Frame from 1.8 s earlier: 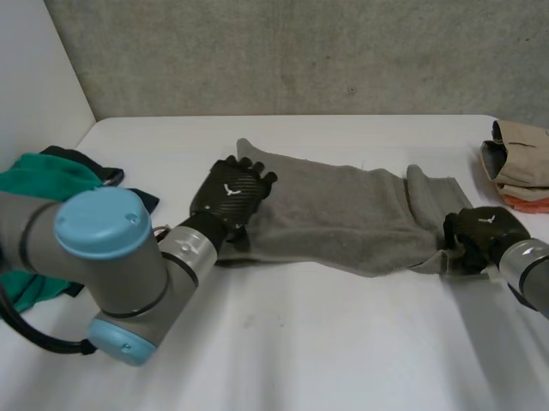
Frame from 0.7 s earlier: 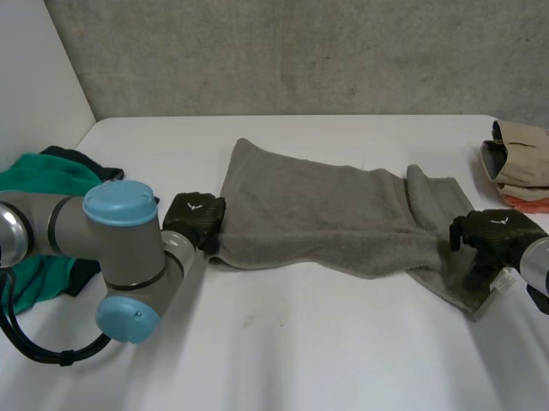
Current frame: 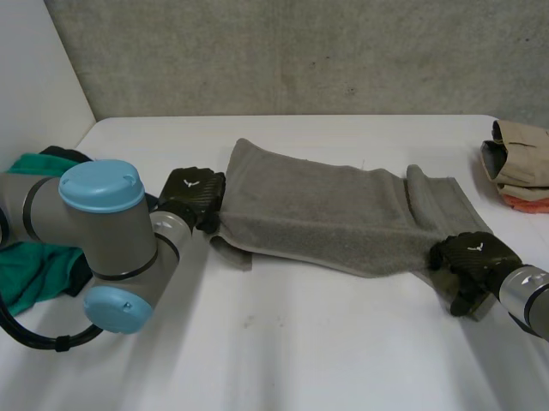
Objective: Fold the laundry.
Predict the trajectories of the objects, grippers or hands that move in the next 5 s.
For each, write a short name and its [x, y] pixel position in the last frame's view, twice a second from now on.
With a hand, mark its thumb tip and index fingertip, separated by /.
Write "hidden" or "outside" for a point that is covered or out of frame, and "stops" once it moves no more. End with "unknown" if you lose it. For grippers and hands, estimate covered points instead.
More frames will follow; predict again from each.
gray towel: [345, 218] [345, 217] [339, 212] [334, 208] [336, 154] [339, 88] [342, 22] [321, 176] [314, 222] [321, 221] [329, 220]
left robot hand: [211, 229]/[223, 187] [210, 229]/[222, 187] [209, 228]/[221, 186] [209, 227]/[221, 184] [199, 171]/[209, 135] [188, 102]/[194, 75] [176, 33]/[179, 14] [198, 211]/[216, 177] [171, 269]/[194, 215] [159, 255]/[180, 203] [153, 235]/[172, 190]
right robot hand: [457, 312]/[433, 266] [468, 276]/[451, 259] [460, 266]/[444, 239] [452, 256]/[436, 219] [465, 194]/[451, 162] [484, 120]/[471, 95] [502, 45]/[492, 29] [444, 213]/[431, 194] [447, 258]/[433, 237] [460, 258]/[444, 236] [471, 258]/[453, 235]

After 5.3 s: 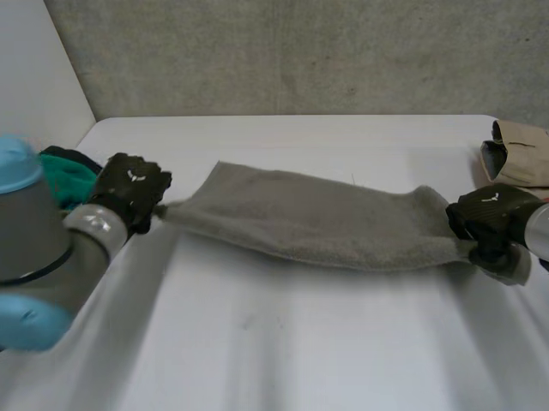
gray towel: [335, 219] [333, 216] [332, 213] [331, 211] [332, 211] [333, 212] [331, 212] [329, 214] [320, 228] [312, 231] [306, 223]
left robot hand: [150, 223]/[168, 182] [160, 220]/[179, 176] [170, 217]/[190, 170] [178, 215]/[198, 164] [176, 214]/[195, 163] [174, 214]/[192, 162] [171, 215]/[189, 163] [165, 226]/[185, 172] [157, 268]/[184, 217] [155, 265]/[182, 219] [156, 222]/[177, 178]
right robot hand: [477, 259]/[458, 235] [468, 261]/[449, 232] [459, 264]/[441, 230] [453, 267]/[436, 231] [456, 269]/[443, 242] [455, 272]/[445, 250] [437, 274]/[422, 246] [441, 273]/[428, 254] [466, 292]/[441, 263] [471, 296]/[447, 260] [462, 282]/[450, 252]

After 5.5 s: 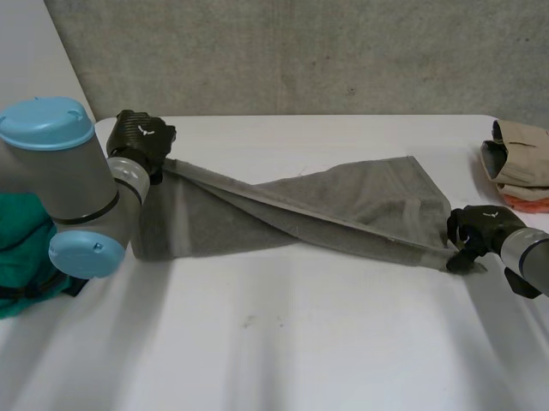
gray towel: [300, 214] [315, 247] [326, 269] [319, 246] [317, 242] [331, 245] [378, 254] [323, 253] [317, 252] [304, 251] [289, 261]
left robot hand: [157, 179]/[172, 138] [156, 255]/[176, 217] [160, 298]/[183, 263] [190, 214]/[207, 173] [180, 222]/[197, 167] [162, 246]/[180, 178] [153, 245]/[172, 169] [166, 242]/[187, 164] [203, 238]/[228, 159] [198, 229]/[222, 147] [235, 241]/[259, 155]
right robot hand: [452, 267]/[454, 244] [485, 280]/[479, 258] [503, 280]/[489, 254] [460, 225]/[443, 177] [472, 240]/[456, 203] [501, 253]/[487, 229] [477, 218]/[461, 187] [280, 289]/[243, 248] [381, 287]/[352, 232] [315, 250]/[286, 207] [329, 248]/[309, 175]

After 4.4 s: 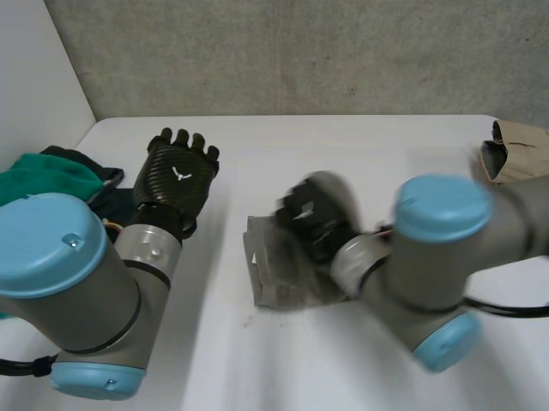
gray towel: [307, 248] [290, 259] [285, 267] [285, 264] [282, 259] [300, 228] [458, 78] [521, 120] [530, 132] stops
left robot hand: [190, 231]/[214, 150] [231, 223]/[256, 134] [252, 314]/[270, 238] [269, 233]/[318, 146] [274, 239]/[334, 154] [265, 230]/[323, 145] [250, 215]/[303, 128] [247, 220]/[298, 134] [264, 227]/[320, 138] [266, 224]/[323, 131] [167, 163]/[189, 73]
right robot hand: [311, 253]/[280, 218] [332, 239]/[311, 162] [317, 285]/[298, 227] [315, 301]/[282, 226] [301, 309]/[267, 245] [312, 259]/[286, 214] [458, 103]/[460, 68] outside outside outside outside

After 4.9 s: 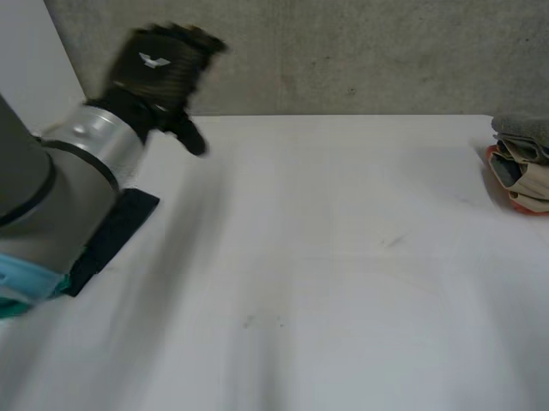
green towel: [41, 229] [41, 229] [206, 163] [247, 201] [288, 239] [307, 240] [322, 232] [335, 216] [339, 214] [343, 231] [337, 75]
left robot hand: [201, 152]/[225, 47] [30, 210]/[46, 176] [214, 150]/[233, 98] [214, 195]/[235, 145] [213, 239]/[236, 191] [235, 261]/[259, 208] [263, 277]/[288, 218] [269, 273]/[287, 229] [259, 277]/[274, 229] [242, 240]/[260, 197] outside
right robot hand: outside [396, 241]/[363, 162] [426, 229]/[401, 151] [408, 266]/[378, 195] [390, 304]/[355, 239] [396, 266]/[366, 212] [408, 208]/[385, 167] [417, 158]/[401, 124] [417, 154]/[405, 122] [425, 193]/[407, 161] [462, 79]/[453, 49]

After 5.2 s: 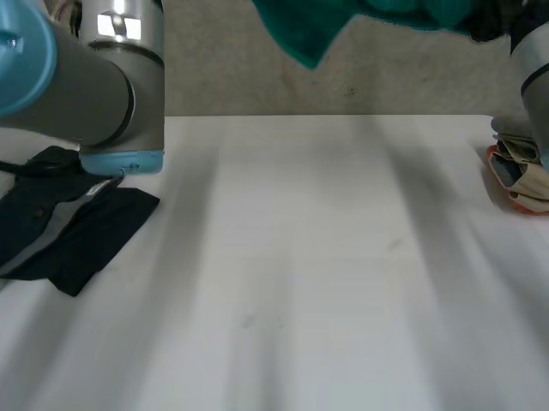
green towel: [335, 13] [319, 223] [300, 247] [281, 225] [287, 226] [305, 219] [312, 180] [320, 140] [319, 139] [307, 199] [305, 200]
left robot hand: outside [202, 244]/[220, 190] [201, 200]/[221, 140] [199, 144]/[224, 78] [185, 113]/[208, 46] [172, 95]/[190, 34] [174, 72]/[188, 23] [175, 48]/[186, 11] [184, 91]/[196, 57] [204, 233]/[225, 188] [197, 233]/[220, 186]
right robot hand: [477, 33]/[472, 4] [423, 262]/[402, 228] [384, 280]/[361, 250] [349, 244]/[328, 221] [400, 288]/[355, 247] [463, 306]/[402, 248] [457, 203]/[416, 158] [451, 100]/[429, 67] [437, 100]/[425, 75] [412, 254]/[395, 231] [421, 261]/[407, 212]

